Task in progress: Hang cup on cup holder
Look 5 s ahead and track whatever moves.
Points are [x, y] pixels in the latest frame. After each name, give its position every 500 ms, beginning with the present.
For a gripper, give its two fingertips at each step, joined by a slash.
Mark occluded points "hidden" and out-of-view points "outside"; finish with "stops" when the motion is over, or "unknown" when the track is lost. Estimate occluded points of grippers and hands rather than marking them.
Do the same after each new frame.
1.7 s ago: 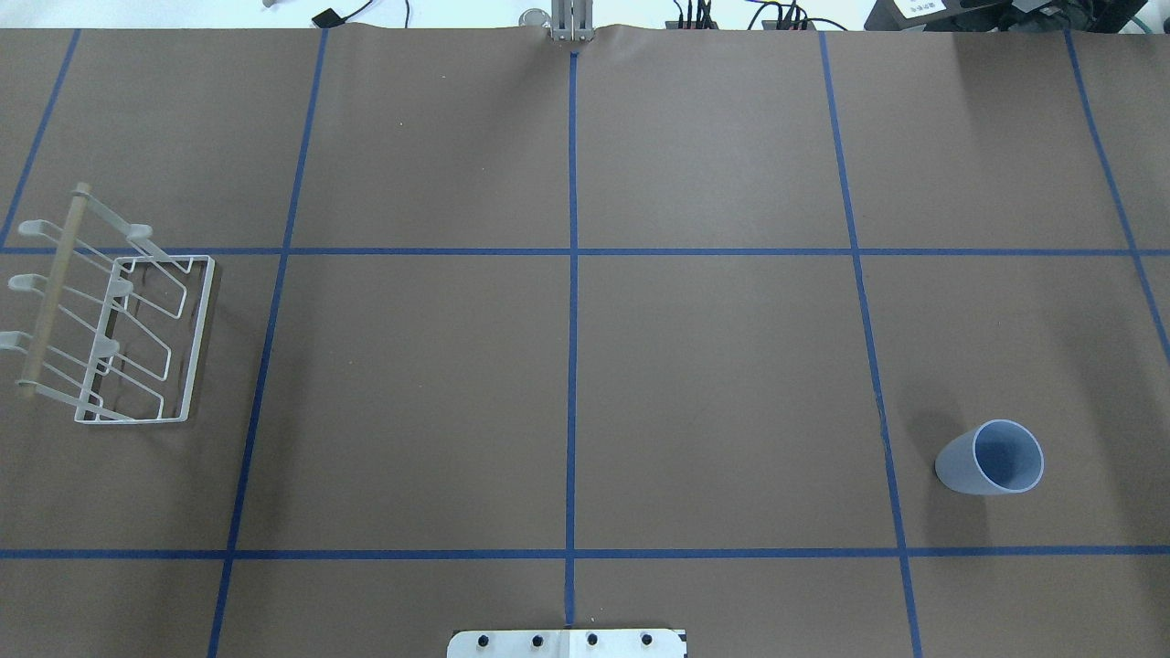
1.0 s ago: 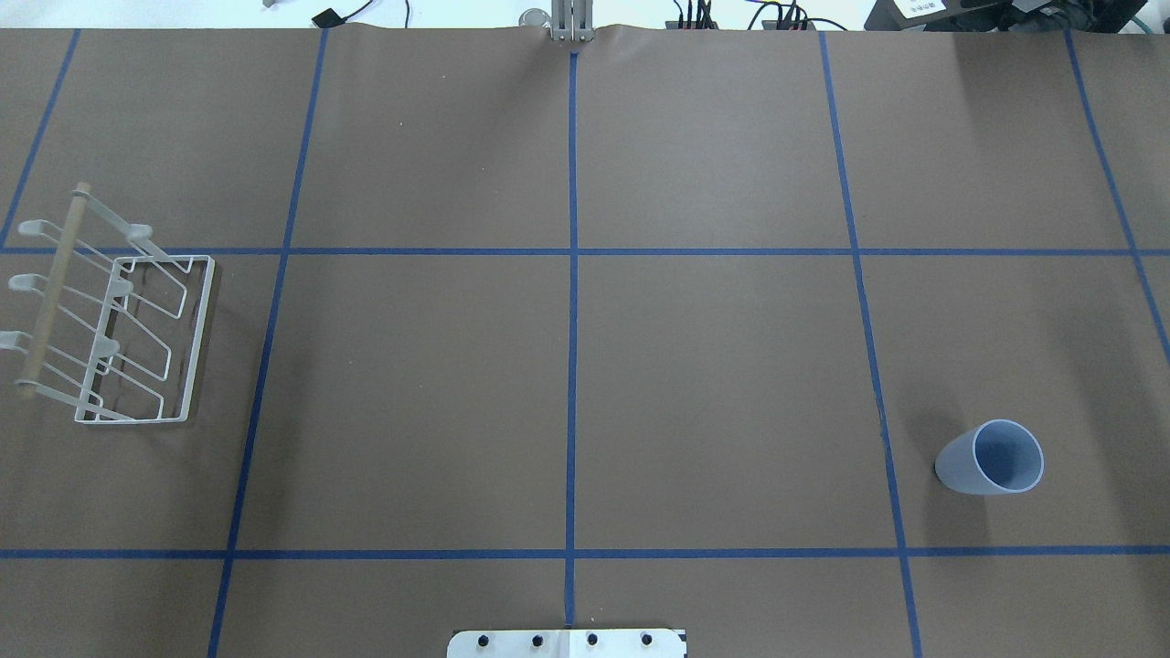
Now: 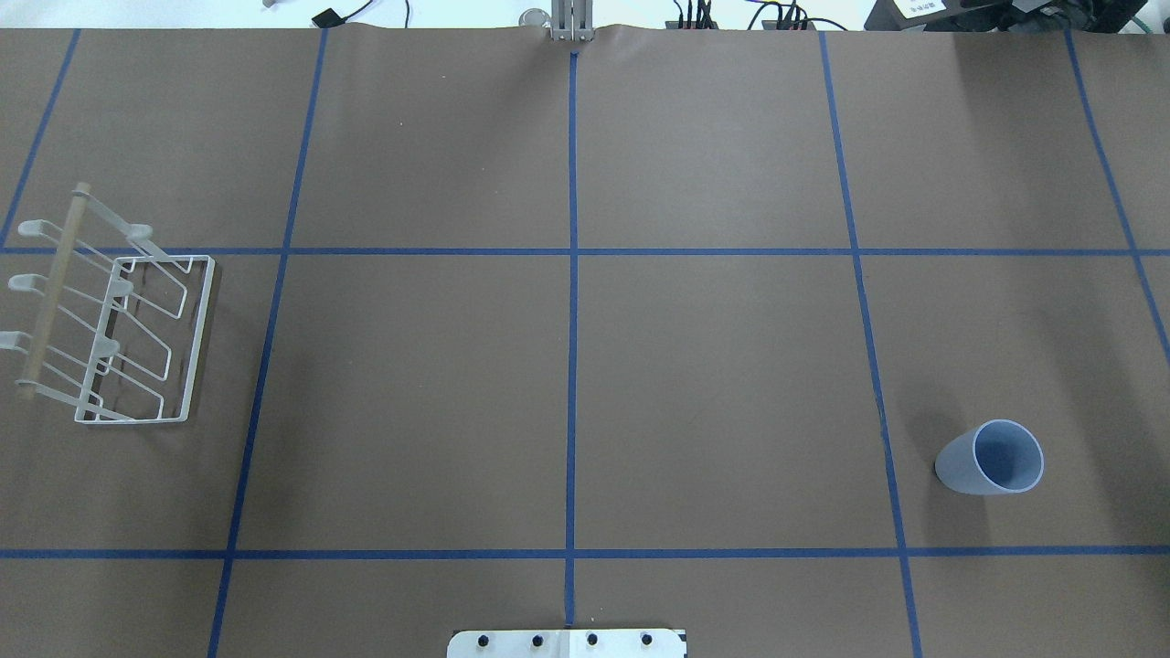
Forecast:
light blue cup: [989, 459] [989, 459] [989, 459] [989, 459] [989, 459] [989, 459] [989, 459] [989, 459] [992, 459] [1001, 451] [996, 397]
right black gripper: outside outside outside outside [985, 433]/[1000, 440] [990, 438]/[1005, 446] [994, 442]/[1010, 451] [999, 447]/[1016, 456] [1006, 450]/[1025, 459] [1014, 444]/[1027, 452] [1009, 391]/[1025, 394]

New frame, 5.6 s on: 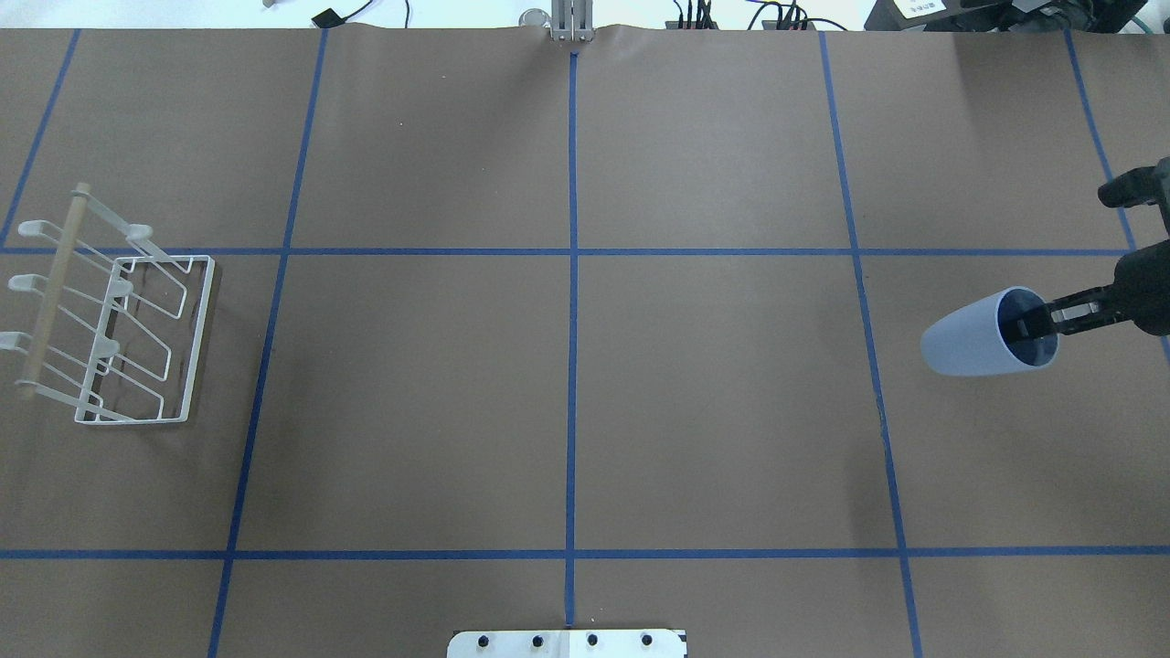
light blue cup: [991, 334] [927, 270] [863, 206] [775, 204] [682, 267] [614, 305] [555, 326] [504, 342] [497, 333] stops
left black gripper: outside outside outside [251, 126]/[212, 186] [329, 173]/[305, 260] [366, 194]/[355, 301] [388, 212]/[380, 326] [409, 228]/[403, 348] [420, 241]/[411, 353] [429, 253]/[419, 358] [436, 264]/[428, 363]
right black gripper: [1004, 331]/[1022, 327] [950, 272]/[961, 265] [896, 213]/[901, 202] [816, 216]/[815, 205] [731, 285]/[728, 276] [669, 326]/[665, 317] [608, 345]/[605, 337] [554, 361]/[552, 353] [545, 351]/[543, 344] [538, 345]/[536, 338] [535, 344]/[534, 338]

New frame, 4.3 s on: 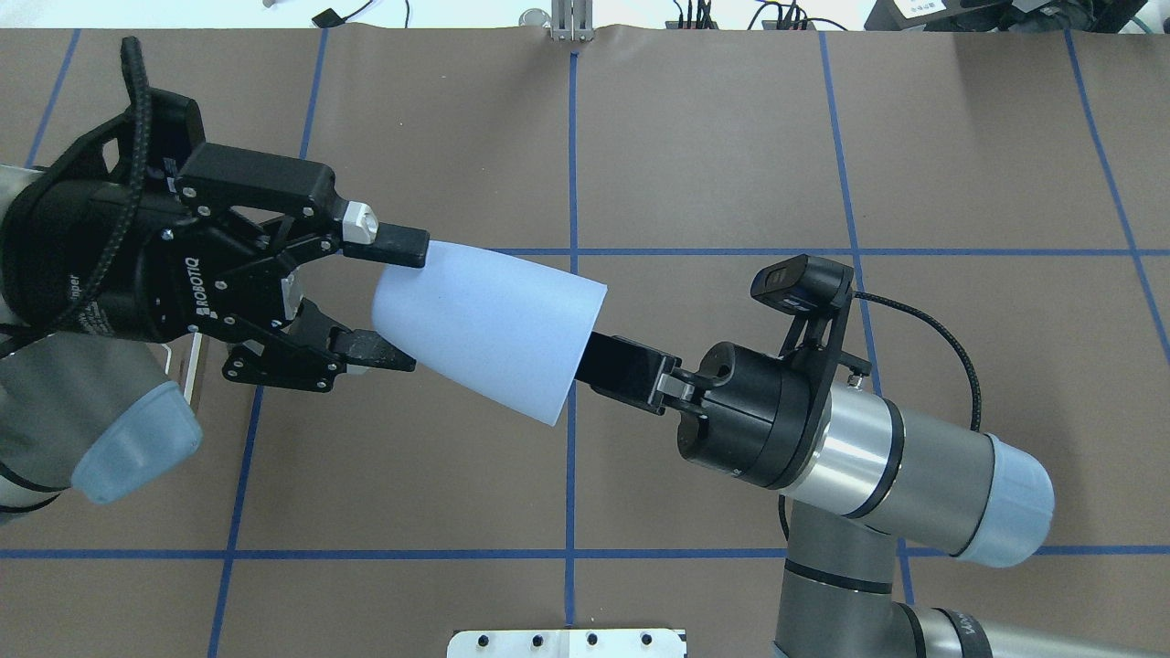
light blue cup: [494, 327] [493, 328] [492, 329] [493, 325] [494, 321] [489, 310] [444, 257] [364, 192] [236, 111] [188, 84] [141, 75]
left black gripper: [426, 249]/[415, 356] [433, 260]/[424, 361] [441, 271]/[433, 366] [439, 267]/[433, 357] [437, 263]/[432, 349] [429, 253]/[426, 334] [389, 206]/[384, 280] [316, 146]/[303, 208] [199, 68]/[168, 113] [158, 47]/[127, 83] [121, 51]/[95, 75]
right black gripper: [539, 345]/[537, 338] [537, 345]/[535, 338] [534, 344]/[532, 338] [584, 338]/[586, 329] [635, 332]/[639, 320] [696, 316]/[700, 300] [821, 241]/[802, 209] [960, 195]/[932, 164] [1119, 190]/[1099, 181] outside outside

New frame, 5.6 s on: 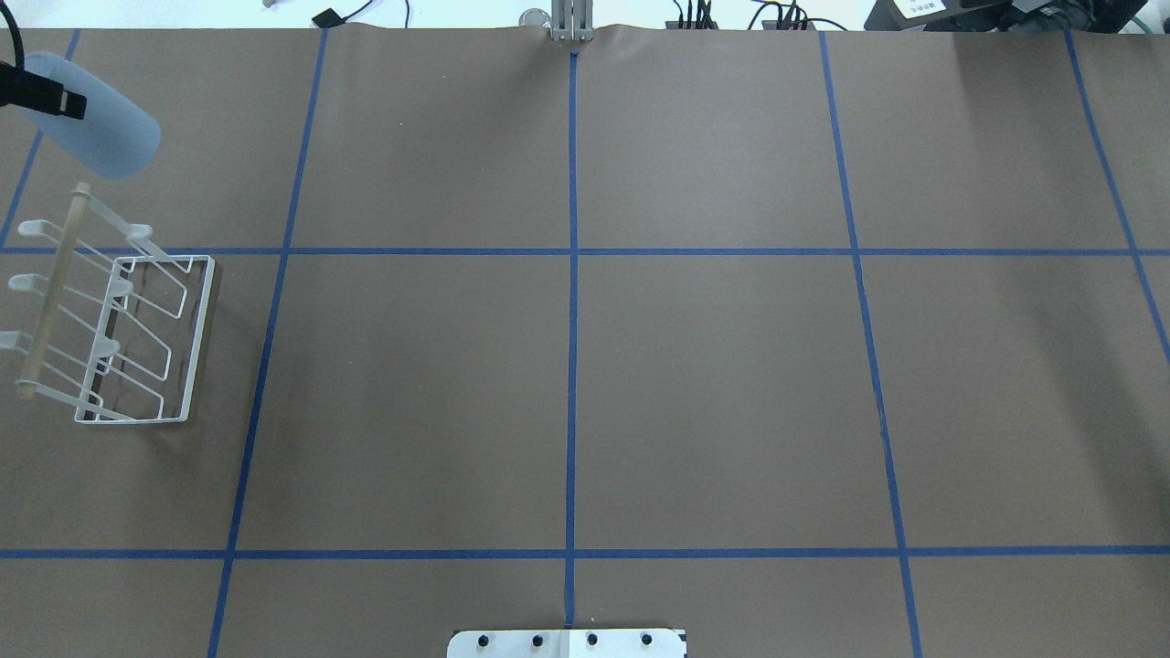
light blue cup: [93, 115] [114, 176] [119, 199] [117, 208] [126, 234] [141, 244] [156, 249] [165, 256] stops
left black gripper: [86, 106]/[69, 121] [115, 167]/[98, 177] [121, 190]/[104, 199] [119, 200]/[104, 208] [130, 228]/[115, 234] [143, 241]/[128, 245] [149, 247]/[135, 252] [154, 247]/[137, 255] outside outside outside

